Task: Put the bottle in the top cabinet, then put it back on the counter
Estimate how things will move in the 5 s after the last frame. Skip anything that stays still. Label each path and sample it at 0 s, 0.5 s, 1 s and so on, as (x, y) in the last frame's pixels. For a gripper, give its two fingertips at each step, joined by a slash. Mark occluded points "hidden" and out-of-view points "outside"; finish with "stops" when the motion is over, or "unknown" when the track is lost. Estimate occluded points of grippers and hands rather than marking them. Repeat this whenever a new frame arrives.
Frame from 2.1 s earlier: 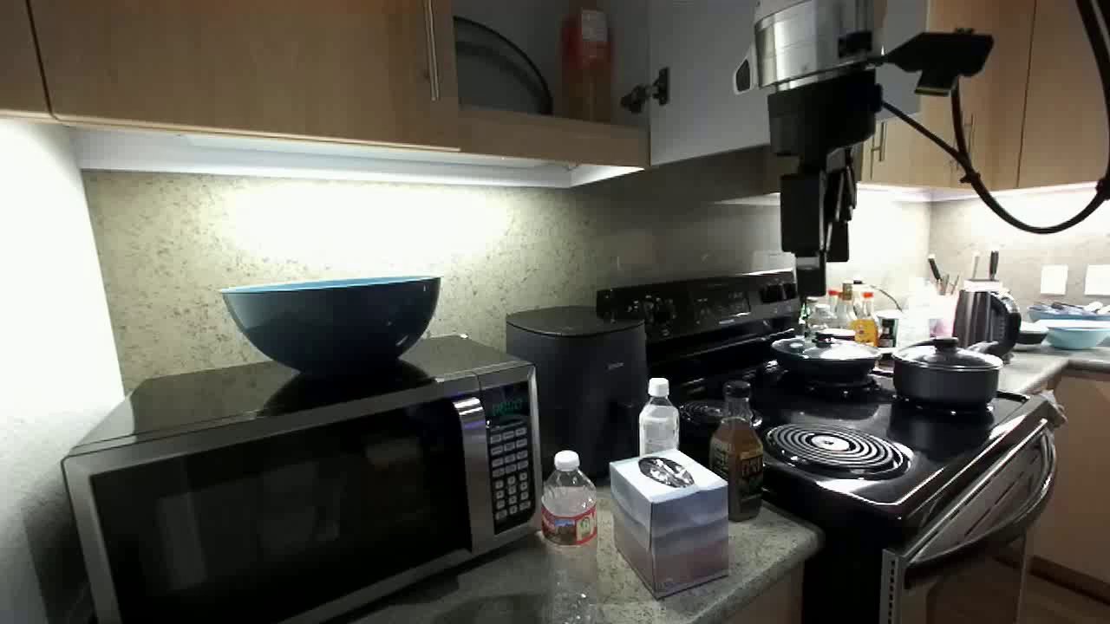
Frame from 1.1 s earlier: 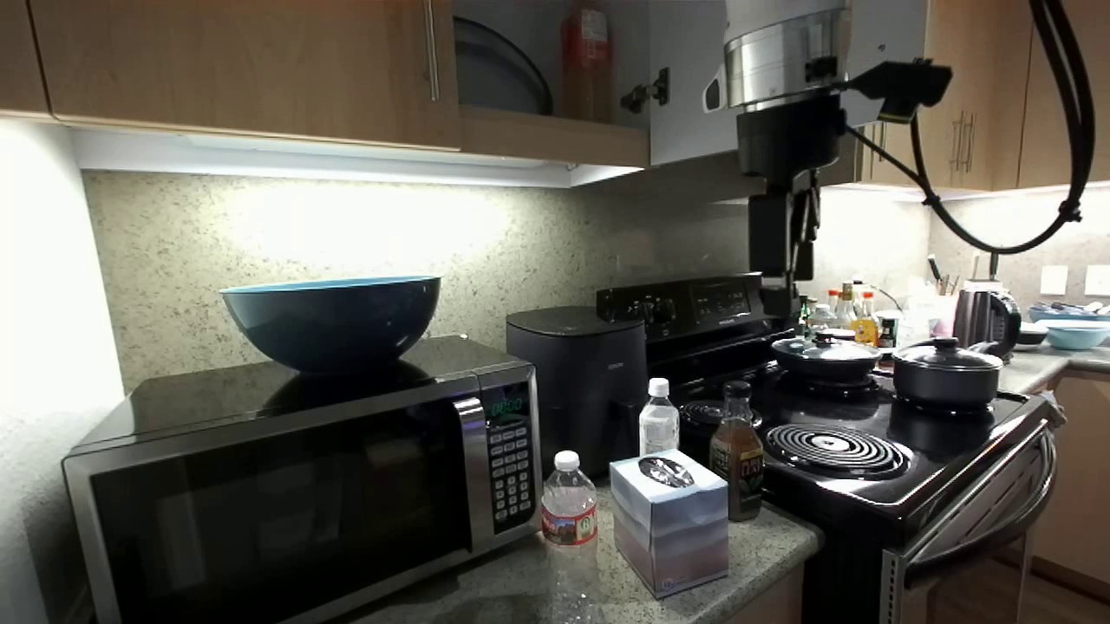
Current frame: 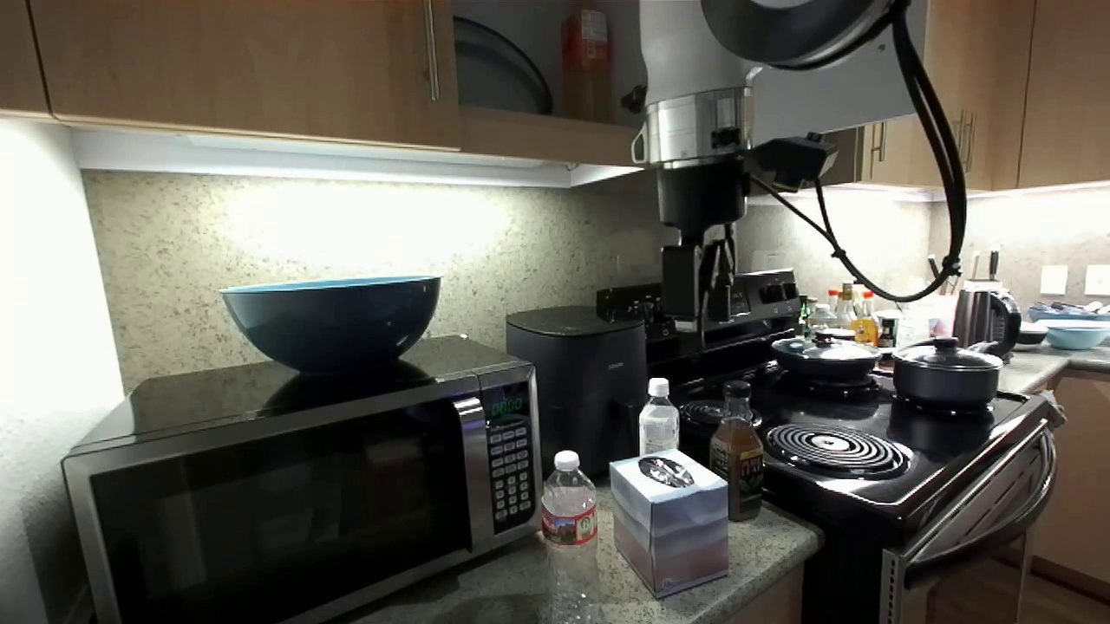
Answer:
clear water bottle with red label: (571, 541) (571, 541) (571, 541) (571, 541) (571, 541) (571, 541) (567, 538) (564, 536) (604, 468) (656, 369) (659, 364)
gripper: (719, 319)/(693, 351) (690, 390)/(646, 417) (682, 403)/(633, 432) (653, 428)/(602, 455) (612, 443)/(558, 468) (597, 453)/(546, 483) (580, 479)/(548, 499) (569, 480)/(552, 491) (604, 411)/(587, 421) (657, 306)/(639, 314) (658, 307)/(640, 316)

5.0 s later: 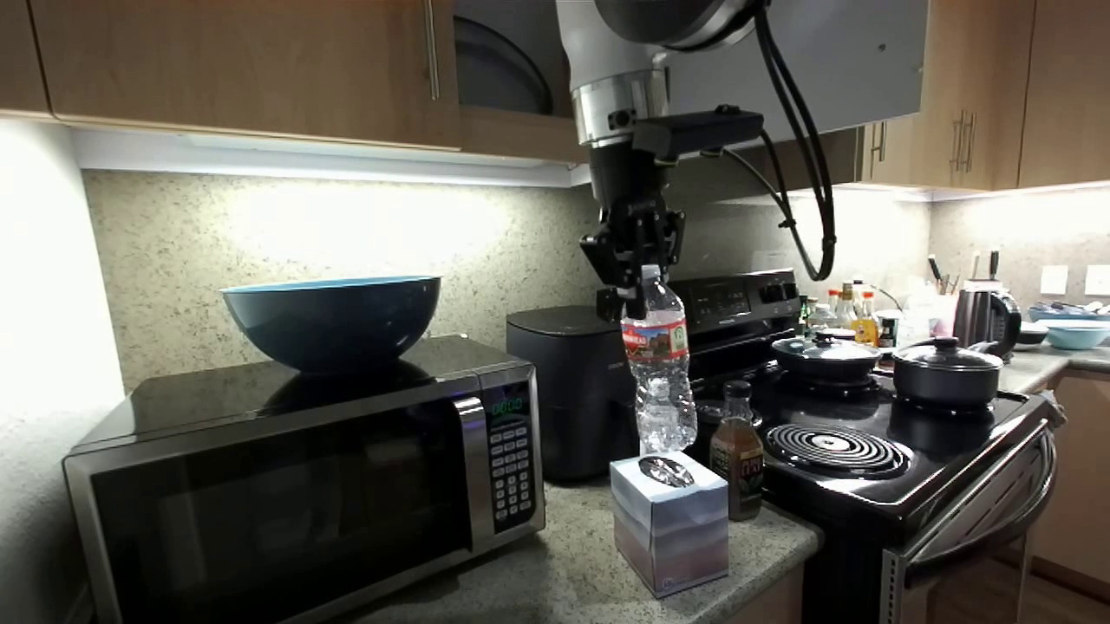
clear water bottle with red label: (659, 364) (629, 262) (602, 182) (599, 156) (595, 90) (593, 40) (593, 34) (585, 57) (584, 66) (595, 107) (593, 116)
gripper: (658, 307)/(640, 316) (640, 219)/(620, 224) (618, 142)/(597, 144) (617, 118)/(595, 119) (612, 66)/(591, 66) outside (619, 15)/(601, 9) (597, 63)/(580, 54) (592, 69)/(576, 59) (611, 124)/(594, 118) (603, 138)/(586, 132)

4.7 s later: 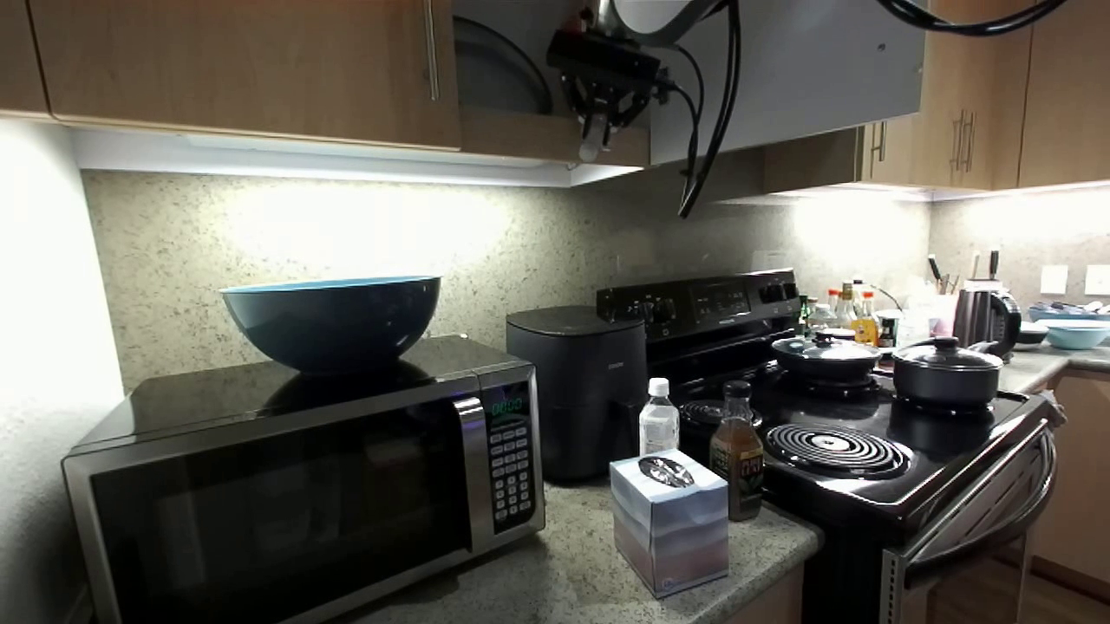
clear water bottle with red label: (595, 130) (592, 104) (548, 40) (526, 74) (529, 89) (527, 93) (526, 97) (545, 89) (554, 91) stops
gripper: (605, 141)/(588, 135) (601, 116)/(584, 110) (554, 39)/(536, 32) (531, 91)/(514, 84) (535, 101)/(517, 94) (545, 117)/(505, 101) (548, 116)/(501, 98) (565, 93)/(517, 81) (571, 88)/(522, 78) (575, 102)/(536, 98) (567, 102)/(550, 100)

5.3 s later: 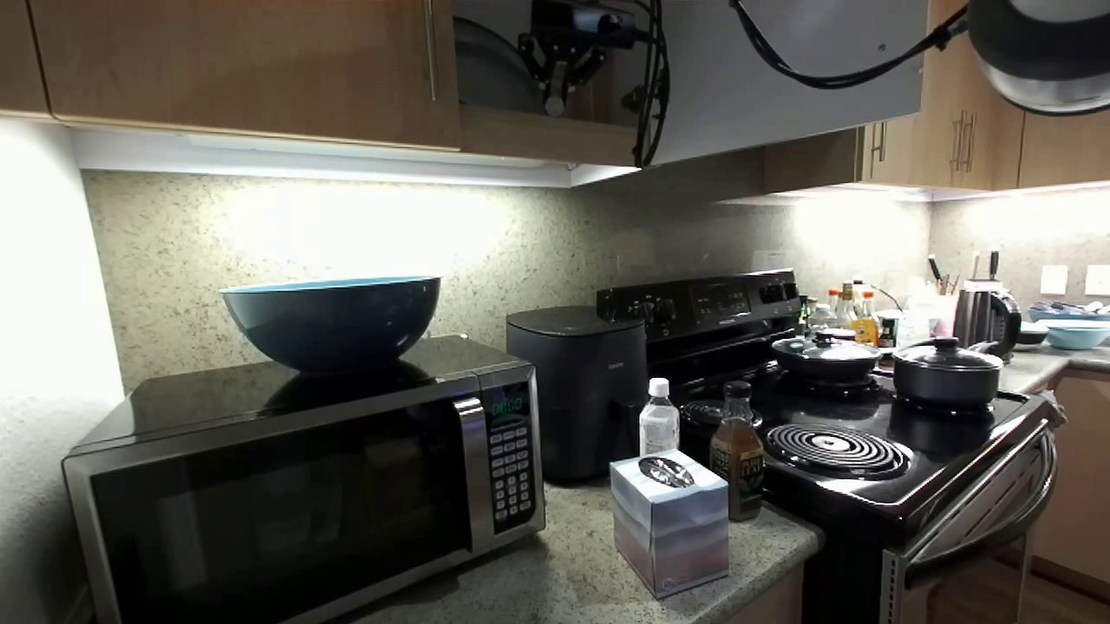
clear water bottle with red label: (557, 90) (521, 44) (525, 23) (528, 31) (450, 29) (420, 32) (429, 60) (465, 141) (500, 221) (537, 249) (542, 300)
gripper: (562, 102)/(548, 100) (516, 54)/(501, 47) (543, 12)/(525, 4) (555, 15)/(537, 8) outside outside outside (457, 35)/(428, 19) (515, 152)/(486, 142) (571, 183)/(539, 174) (570, 226)/(539, 219)

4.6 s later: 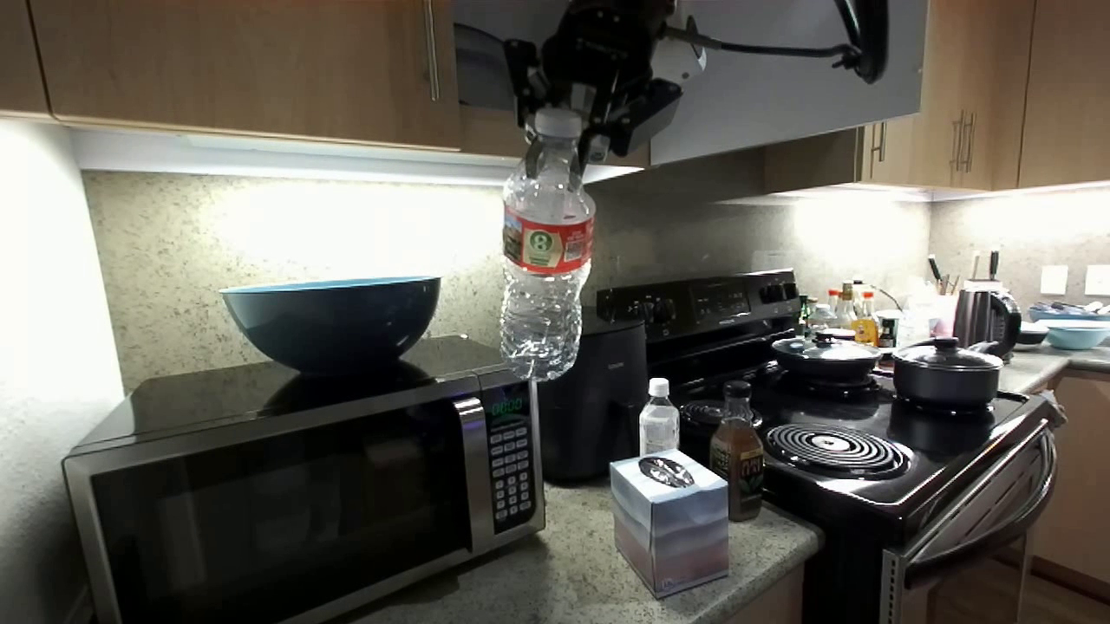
clear water bottle with red label: (545, 253) (541, 312) (537, 371) (538, 425) (542, 474) (546, 524) (540, 540) (534, 554) (524, 569) stops
gripper: (571, 182)/(539, 174) (567, 248)/(536, 240) (558, 322)/(531, 314) (559, 330)/(532, 322) (565, 419)/(541, 413) (554, 469)/(534, 463) (547, 499)/(528, 493) (540, 503)/(523, 497) (547, 511)/(517, 501) (565, 505)/(505, 485) (548, 452)/(484, 427)

